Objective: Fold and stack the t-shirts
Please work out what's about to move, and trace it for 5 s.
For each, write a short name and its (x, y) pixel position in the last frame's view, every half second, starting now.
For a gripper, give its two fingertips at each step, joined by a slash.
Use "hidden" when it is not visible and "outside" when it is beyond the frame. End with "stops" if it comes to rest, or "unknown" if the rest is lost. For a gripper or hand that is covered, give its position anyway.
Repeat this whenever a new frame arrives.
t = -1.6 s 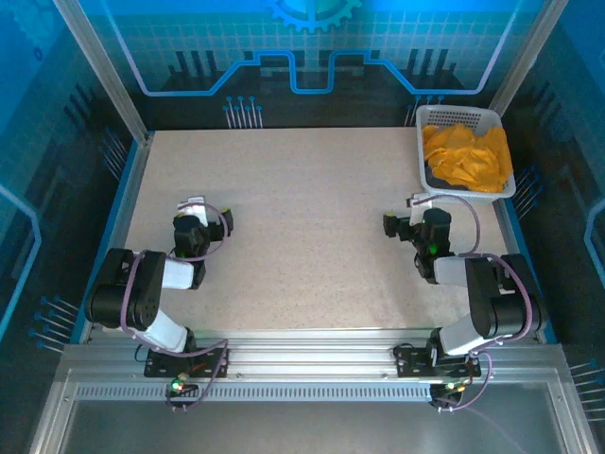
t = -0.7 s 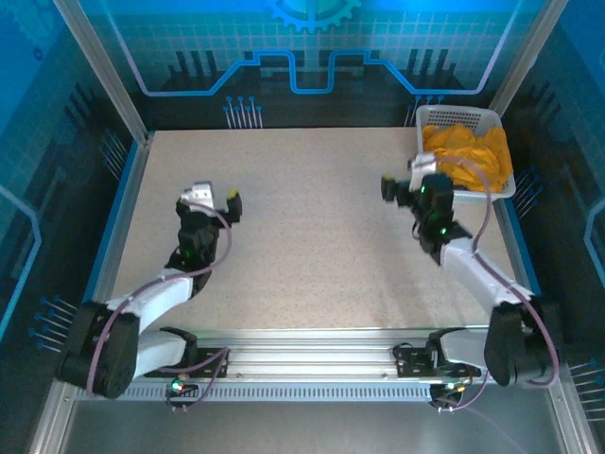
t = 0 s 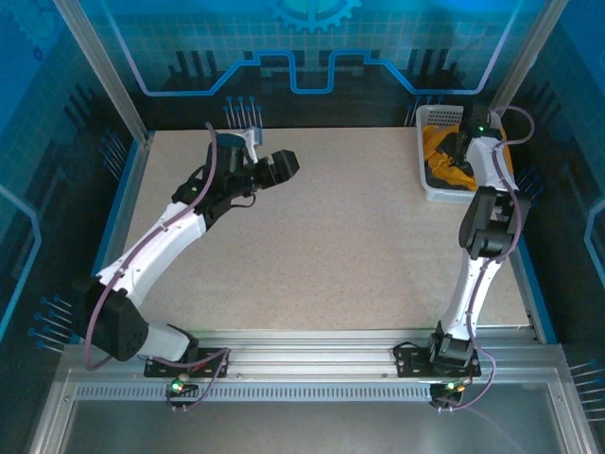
orange t-shirt: (467, 157) (453, 134) (442, 120) (447, 131) (464, 108) (469, 125) (452, 147) (448, 151) (447, 152) (446, 139) (445, 117)
dark gray t-shirt: (457, 172) (446, 163) (434, 159) (425, 168) (443, 151) (448, 161) (442, 170) stops
robot's left gripper: (268, 162)/(292, 156) (275, 177)/(287, 173) (282, 177)/(293, 173) (283, 178)/(294, 174) (286, 182)/(296, 178) (288, 184)/(298, 180) (291, 186)/(301, 182) (289, 196)/(298, 192) stops
robot's right gripper: (452, 148)/(470, 165) (462, 145)/(463, 146) (463, 59)/(464, 60) (478, 89)/(479, 90) (534, 30)/(534, 31) (484, 47)/(492, 67) (450, 123)/(464, 146) (442, 148)/(445, 172) (443, 151)/(442, 159) (444, 142)/(444, 143) (453, 89)/(453, 90)

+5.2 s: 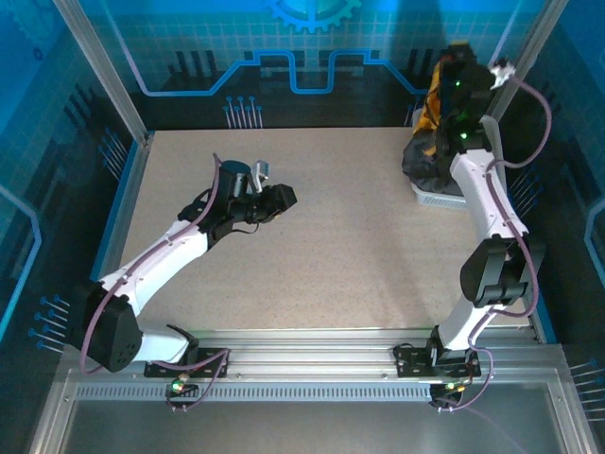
orange t-shirt: (444, 109) (371, 102) (288, 208) (292, 209) (292, 210) (290, 211) (289, 212) (286, 170) (284, 118) (304, 156) (318, 202)
robot's left gripper: (286, 197)/(295, 192) (257, 197)/(268, 191) (174, 213)/(188, 203) (230, 234)/(243, 223) (246, 223)/(265, 220) (249, 213)/(249, 213) (229, 196)/(230, 196) (232, 188)/(233, 188) (210, 97)/(210, 97) (175, 152)/(180, 141) (200, 220)/(208, 205)
robot's right gripper: (468, 40)/(467, 41) outside (221, 168)/(238, 171) (312, 175)/(326, 179) (344, 198)/(359, 204) (346, 202)/(361, 208) (352, 200)/(366, 208) (358, 196)/(359, 196) (369, 78)/(369, 79) (391, 121)/(392, 121) (358, 138)/(359, 138)

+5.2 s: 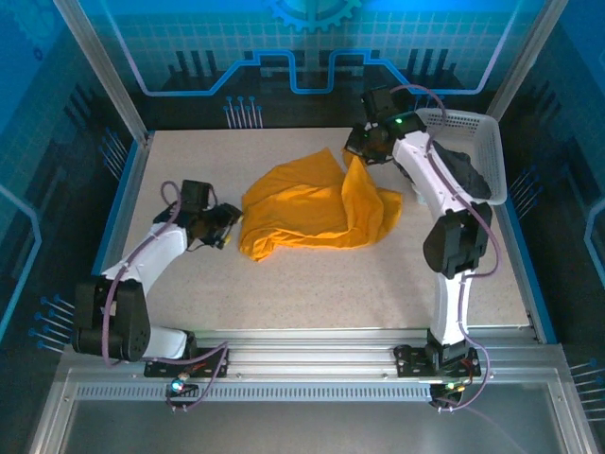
orange t-shirt: (318, 205) (316, 205) (309, 205) (294, 208) (285, 216) (290, 227) (294, 230) (298, 227) (302, 222) (313, 221) (314, 221)
robot's left gripper: (223, 229)/(234, 214) (237, 242)/(245, 233) (229, 204)/(229, 204) (204, 175)/(204, 175) (157, 170)/(157, 170) (164, 182)/(177, 167) (171, 227)/(183, 213) (179, 226)/(191, 214) (173, 217)/(186, 204) (188, 236)/(199, 225) (191, 244)/(197, 238)
robot's right gripper: (359, 144)/(360, 145) (369, 148)/(370, 148) (378, 144)/(378, 144) (390, 140)/(391, 140) (419, 143)/(420, 143) (363, 144)/(379, 153) (354, 258)/(372, 263) (358, 292)/(374, 297) (402, 259)/(403, 259) (415, 253)/(416, 253) (419, 249)/(420, 249)

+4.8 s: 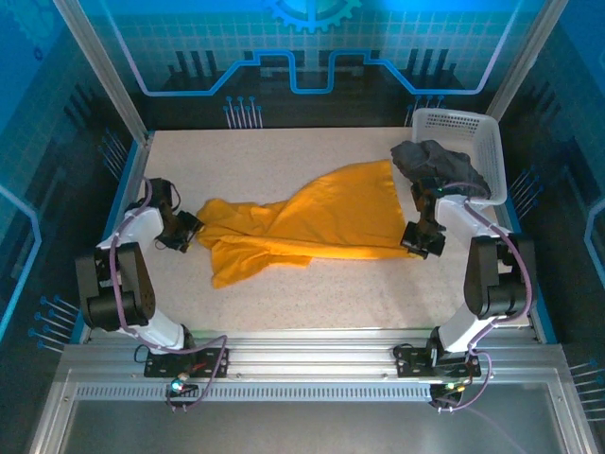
orange t-shirt: (314, 221) (314, 221) (314, 221) (314, 221) (285, 201) (274, 158) (285, 126) (285, 143) (284, 160) (283, 173) (283, 177)
robot's left gripper: (185, 240)/(195, 229) (195, 248)/(202, 240) (204, 244)/(211, 237) (200, 228)/(200, 228) (187, 188)/(187, 187) (120, 105)/(120, 105) (87, 61)/(87, 60) (125, 62)/(125, 62) (116, 104)/(116, 104) (187, 253)/(197, 237) (206, 265)/(216, 250)
robot's right gripper: (419, 252)/(420, 252) (418, 247)/(419, 248) (418, 247)/(418, 248) (417, 247)/(418, 247) (409, 200)/(410, 200) (430, 101)/(431, 101) (450, 51)/(450, 52) (398, 46)/(398, 47) (424, 102)/(424, 103) (396, 224)/(411, 233) (390, 232)/(400, 238)

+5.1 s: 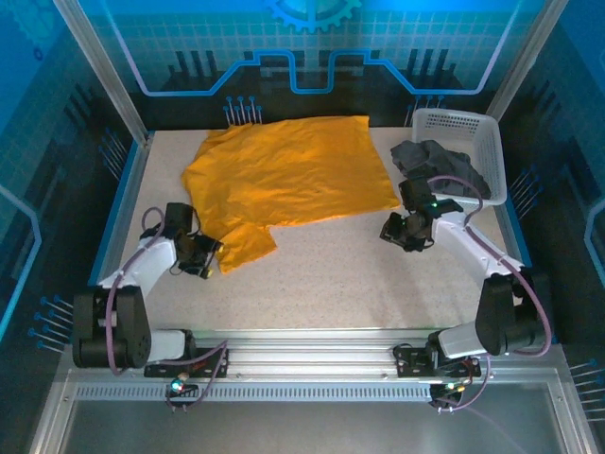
orange t-shirt: (283, 178) (283, 178) (277, 191) (271, 203) (271, 203) (274, 204) (289, 209) (292, 215) (297, 219) (300, 216) (300, 205)
robot's left gripper: (206, 264)/(216, 249) (220, 268)/(228, 256) (204, 258)/(204, 257) (185, 275)/(185, 274) (187, 275)/(187, 274) (188, 275)/(188, 274) (197, 280)/(197, 280) (209, 307)/(209, 306) (222, 267)/(222, 267) (227, 265)/(227, 265) (212, 215)/(212, 215)
robot's right gripper: (390, 232)/(400, 238) (389, 230)/(398, 235) (397, 230)/(405, 235) (388, 239)/(396, 246) (372, 258)/(380, 265) (370, 256)/(372, 258) (409, 255)/(410, 256) (416, 264)/(417, 264) (426, 253)/(427, 254) (425, 254)/(425, 254) (421, 235)/(421, 235)

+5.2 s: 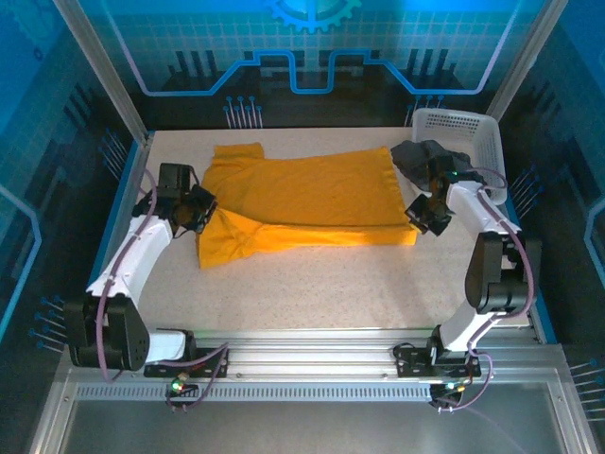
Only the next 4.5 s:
orange t-shirt: (300, 202) (300, 201) (300, 201) (300, 201) (300, 201) (300, 201) (299, 200) (292, 211) (295, 233) (298, 239)
robot's left gripper: (207, 203)/(207, 203) (206, 194)/(206, 193) (207, 190)/(207, 189) (200, 195)/(213, 183) (195, 269)/(204, 257) (199, 257)/(202, 252) (195, 242)/(195, 241) (176, 256)/(177, 256) (180, 291)/(180, 290) (182, 300)/(188, 290)
robot's right gripper: (420, 224)/(421, 225) (412, 204)/(413, 205) (408, 197)/(408, 198) (401, 183)/(415, 193) (407, 238)/(420, 250) (403, 230)/(413, 241) (409, 228)/(410, 228) (414, 241)/(414, 241) (421, 264)/(422, 264) (420, 271)/(426, 275)

